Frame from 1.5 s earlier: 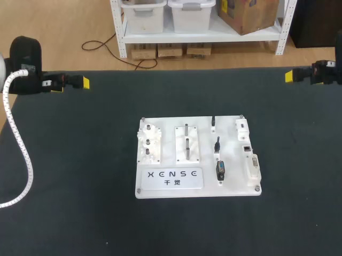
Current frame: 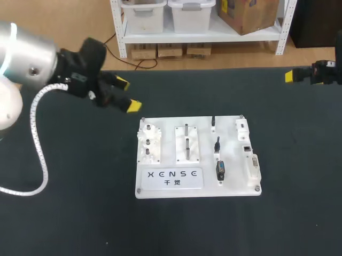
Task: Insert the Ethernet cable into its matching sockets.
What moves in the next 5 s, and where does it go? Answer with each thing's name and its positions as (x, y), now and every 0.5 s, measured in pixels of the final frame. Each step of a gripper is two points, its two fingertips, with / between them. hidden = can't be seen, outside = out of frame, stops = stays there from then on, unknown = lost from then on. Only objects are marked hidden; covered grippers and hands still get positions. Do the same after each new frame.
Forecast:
robot's left gripper: (126, 87)/(138, 106) (160, 107)/(157, 133) (168, 117)/(164, 142) (165, 124)/(164, 150) (166, 125)/(168, 152) stops
robot's right gripper: (287, 79)/(311, 81) (287, 79)/(311, 81) (287, 79)/(311, 81) (287, 79)/(311, 81) (287, 79)/(311, 81) (282, 79)/(306, 80) (253, 89)/(278, 92) (227, 107)/(258, 111) (217, 137)/(251, 138) (210, 146)/(244, 143) (205, 147)/(236, 144)

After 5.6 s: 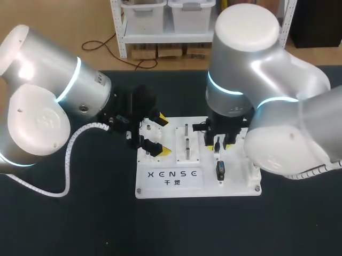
black Ethernet cable plug: (217, 145) (221, 139) (231, 131) (250, 134) (253, 139) (251, 140) (250, 140) (250, 141) (250, 142) stops
robot's right gripper: (213, 148)/(225, 147) (217, 145)/(221, 145) (228, 132)/(233, 132) (248, 136)/(253, 135) (251, 141)/(256, 140) (248, 141)/(253, 141) (247, 141)/(252, 141) (247, 142)/(252, 142) (248, 143)/(253, 143) stops

